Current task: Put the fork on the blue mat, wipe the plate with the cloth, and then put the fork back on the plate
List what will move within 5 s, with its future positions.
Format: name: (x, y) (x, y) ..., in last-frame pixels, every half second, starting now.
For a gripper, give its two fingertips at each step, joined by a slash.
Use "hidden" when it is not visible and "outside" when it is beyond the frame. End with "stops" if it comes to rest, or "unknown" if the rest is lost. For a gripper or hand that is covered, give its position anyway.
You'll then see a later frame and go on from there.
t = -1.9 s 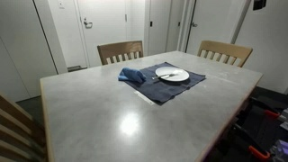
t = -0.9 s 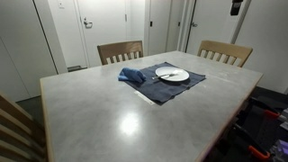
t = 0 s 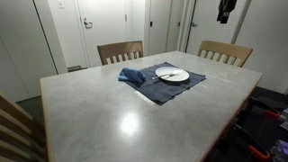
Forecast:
gripper: (219, 20)/(224, 23) (198, 21)/(204, 26) (182, 31)/(192, 39) (178, 43)/(189, 51) (177, 46)/(188, 53) (174, 54)/(186, 62) (170, 62)/(182, 70) (165, 67)/(175, 75) (165, 69)/(175, 77) (164, 73)/(173, 80) (165, 75)/(171, 79)

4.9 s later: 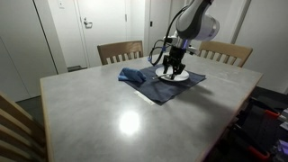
silver fork: (166, 75) (168, 75) (169, 75) (171, 74) (170, 77) (166, 84) (163, 89) stops
gripper: (165, 74)/(172, 79) (167, 76)/(169, 78) (169, 76)/(170, 77) (171, 75)/(172, 76) (169, 77)/(170, 78) (168, 85)/(169, 86) (162, 89)/(163, 90) (158, 78)/(165, 84) (158, 60)/(168, 68) (158, 57)/(167, 64) (157, 56)/(162, 64)

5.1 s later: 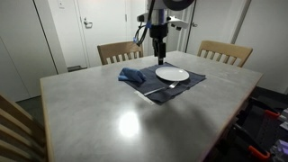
light blue cloth: (132, 75) (132, 75) (132, 75) (132, 75) (132, 75) (132, 75) (131, 74) (131, 73) (140, 66) (155, 60) (169, 63)
gripper: (156, 56)/(161, 64) (148, 61)/(146, 69) (140, 63)/(135, 71) (138, 67)/(132, 75) (138, 69)/(132, 75) (136, 72)/(134, 74) (135, 74)/(135, 75) (134, 71)/(134, 72) (142, 64)/(141, 65) (158, 57)/(157, 58) (175, 59)/(174, 60)

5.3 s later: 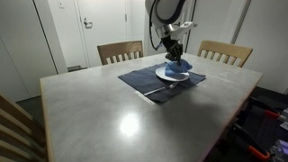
light blue cloth: (178, 68) (177, 71) (174, 73) (170, 74) (169, 75) (174, 75) (179, 74) (182, 75) (183, 75) (180, 74) (177, 72)
gripper: (180, 64)/(179, 65) (182, 69)/(181, 69) (177, 71)/(176, 72) (172, 73)/(172, 73) (170, 74)/(169, 74) (177, 73)/(176, 74) (182, 72)/(181, 72) (187, 75)/(186, 75) (187, 75)/(187, 75) (183, 74)/(183, 75) (181, 72)/(180, 72)

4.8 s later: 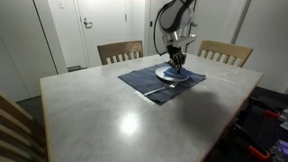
light blue cloth: (178, 72) (174, 71) (170, 71) (166, 71) (165, 71) (167, 72) (167, 72) (172, 74) (180, 75) stops
gripper: (181, 73)/(181, 73) (178, 72)/(177, 72) (173, 72)/(172, 73) (169, 72)/(168, 73) (168, 73)/(167, 73) (170, 73)/(169, 74) (171, 71)/(170, 72) (174, 74)/(174, 74) (186, 75)/(185, 75) (190, 77)/(190, 78) (189, 74)/(188, 74)

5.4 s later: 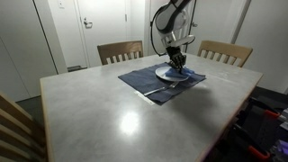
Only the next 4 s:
light blue cloth: (179, 72) (174, 71) (170, 71) (166, 72) (166, 73) (176, 76) (185, 77) (186, 77) (181, 75)
gripper: (183, 74)/(182, 74) (177, 72)/(177, 73) (173, 72)/(172, 73) (170, 73)/(169, 73) (167, 73)/(166, 73) (179, 76)/(178, 76) (190, 79)/(189, 79) (193, 77)/(192, 78) (187, 76)/(186, 76)

